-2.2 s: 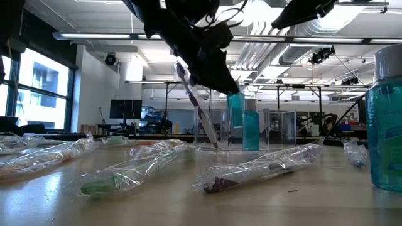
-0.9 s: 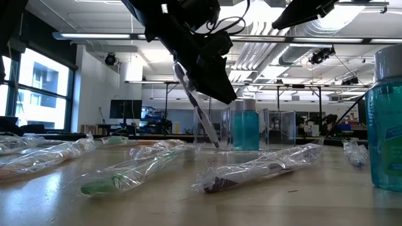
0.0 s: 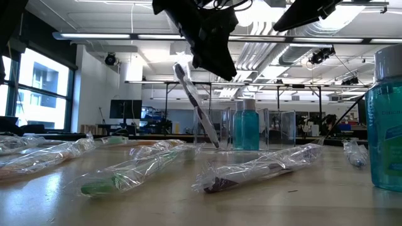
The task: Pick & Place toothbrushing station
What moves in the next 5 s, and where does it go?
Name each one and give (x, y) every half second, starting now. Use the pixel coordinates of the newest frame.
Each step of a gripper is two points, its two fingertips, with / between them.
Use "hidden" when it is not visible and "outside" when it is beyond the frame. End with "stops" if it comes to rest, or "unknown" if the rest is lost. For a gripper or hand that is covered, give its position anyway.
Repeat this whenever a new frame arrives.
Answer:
wrapped blue toothbrush: hidden hidden hidden hidden hidden hidden hidden (368, 67) (351, 50) (330, 29) hidden
robot's left gripper: (228, 79)/(233, 75) (211, 57)/(214, 54) (164, 45)/(167, 46) (153, 44)/(155, 45) (151, 44)/(153, 46) (151, 44)/(153, 46) (154, 44)/(157, 45) (153, 44)/(156, 45) (146, 47)/(149, 51) (136, 40)/(137, 44) outside
robot's right gripper: (275, 30)/(279, 31) (285, 41)/(285, 44) (374, 31)/(342, 54) outside outside outside outside outside (317, 44)/(317, 44) outside outside

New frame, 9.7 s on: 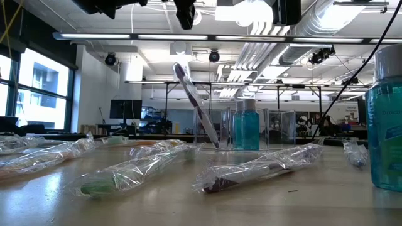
wrapped blue toothbrush: hidden hidden hidden hidden (199, 8) (203, 10) (203, 10) (204, 11) (206, 13) (207, 15) (208, 16)
robot's left gripper: outside outside outside outside outside outside outside outside outside outside (220, 1)/(220, 0)
robot's right gripper: outside outside outside outside outside outside (259, 7)/(258, 7) (246, 15)/(245, 19) outside/(237, 2) outside outside

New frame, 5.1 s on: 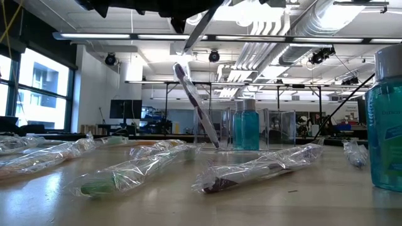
wrapped blue toothbrush: (209, 16) (217, 21) (249, 22) (286, 34) (290, 56) (281, 78) (275, 97) (272, 102) (262, 105) (256, 106) (256, 106)
robot's left gripper: (220, 0)/(220, 0) (220, 10)/(220, 2) (219, 18)/(220, 2) (218, 20)/(219, 4) (215, 30)/(216, 15) (212, 38)/(213, 23) (210, 44)/(211, 29) (209, 46)/(210, 32) (208, 47)/(208, 34) (207, 48)/(208, 35) (201, 59)/(198, 51)
robot's right gripper: outside outside (254, 3)/(254, 3) (298, 24)/(298, 24) (288, 43)/(288, 44) (275, 67)/(275, 67) (268, 84)/(269, 84) (266, 88)/(267, 89) (265, 88)/(269, 89) (268, 62)/(271, 68) outside/(346, 12)

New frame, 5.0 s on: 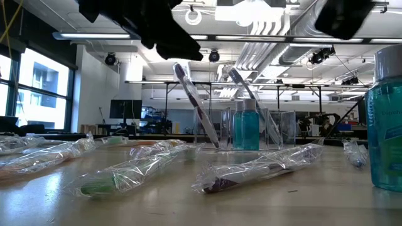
robot's left gripper: (201, 59)/(198, 51) (194, 67)/(188, 59) (195, 65)/(190, 53) (199, 59)/(195, 45) (199, 58)/(195, 44) (199, 59)/(195, 45) (198, 59)/(195, 46) (199, 59)/(195, 46) (199, 59)/(195, 45) stops
robot's right gripper: outside/(346, 12) outside outside outside outside outside outside outside outside outside outside

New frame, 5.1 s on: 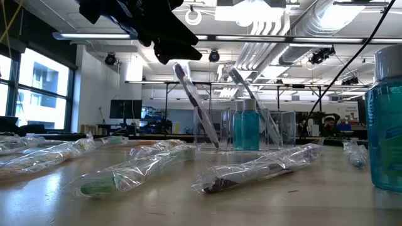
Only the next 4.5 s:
blue mouthwash bottle: (389, 119) (389, 119) (389, 119) (390, 119) (390, 119) (375, 109) (357, 96) (341, 86) (336, 89) (331, 91)
robot's left gripper: (200, 57)/(197, 43) (202, 55)/(197, 42) (203, 52)/(199, 37) (199, 42)/(191, 20) (197, 36)/(187, 13) (217, 19)/outside outside (293, 27)/outside (298, 33)/outside (291, 46)/(301, 5)
robot's right gripper: outside outside outside/(384, 124) outside/(365, 142) (395, 142)/(384, 144) (385, 128)/(373, 132) (339, 111)/(331, 115) (318, 97)/(311, 101) (309, 99)/(303, 103) (313, 102)/(306, 106)

